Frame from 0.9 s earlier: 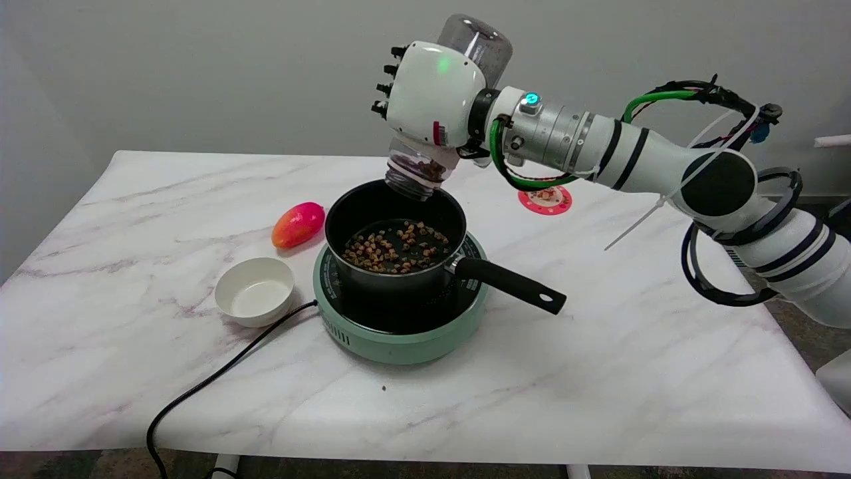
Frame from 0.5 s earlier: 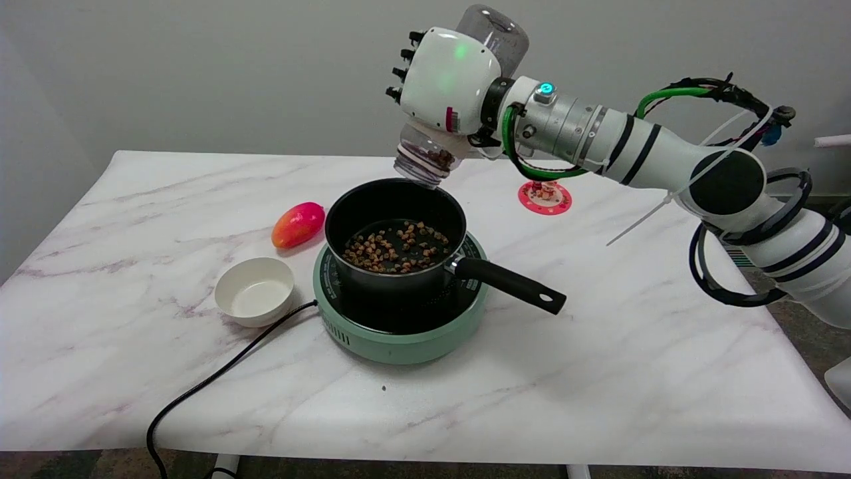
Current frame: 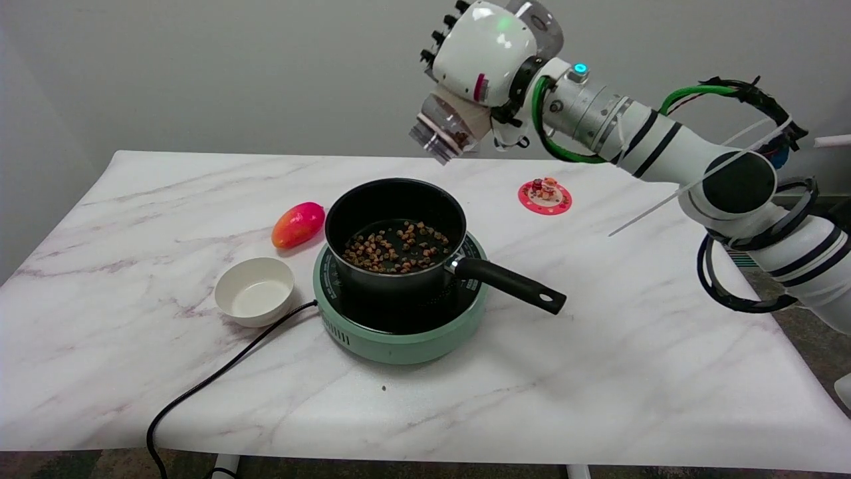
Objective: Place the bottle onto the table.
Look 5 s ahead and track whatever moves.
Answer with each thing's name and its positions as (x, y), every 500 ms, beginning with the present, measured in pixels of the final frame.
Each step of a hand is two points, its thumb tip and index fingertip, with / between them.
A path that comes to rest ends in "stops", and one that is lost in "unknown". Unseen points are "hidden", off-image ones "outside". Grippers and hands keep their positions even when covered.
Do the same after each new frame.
clear bottle with beige sleeve: (487, 81) (533, 72) (600, 94) (643, 137) (656, 177) (647, 192) (646, 162) (648, 173) (644, 186) (639, 195) (637, 205)
white five-fingered robot hand: (500, 145)/(427, 65) (523, 136)/(491, 41) (567, 152)/(577, 58) (597, 177)/(625, 101) (610, 205)/(633, 149) (609, 215)/(620, 164) (609, 188)/(616, 140) (610, 190)/(621, 148) (605, 201)/(618, 162) (601, 211)/(614, 174) (600, 219)/(613, 183)

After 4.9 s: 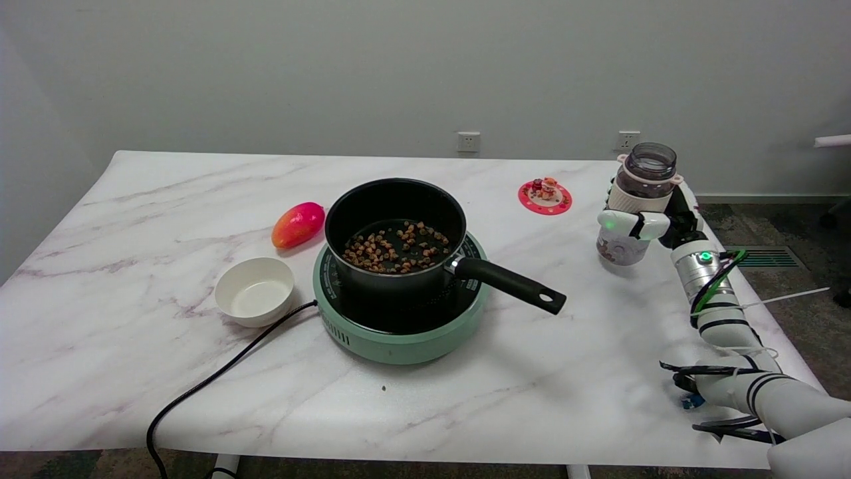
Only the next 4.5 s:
clear bottle with beige sleeve: (637, 204) (638, 208) (639, 213) (639, 218) (639, 223) (639, 226) stops
white five-fingered robot hand: (600, 218)/(613, 182) (601, 221)/(614, 186) (602, 223)/(615, 190) (603, 227)/(615, 195) (608, 239)/(610, 203) (611, 248)/(609, 207) (620, 257)/(615, 207) (644, 269)/(637, 209) (679, 273)/(677, 210) (706, 275)/(709, 210)

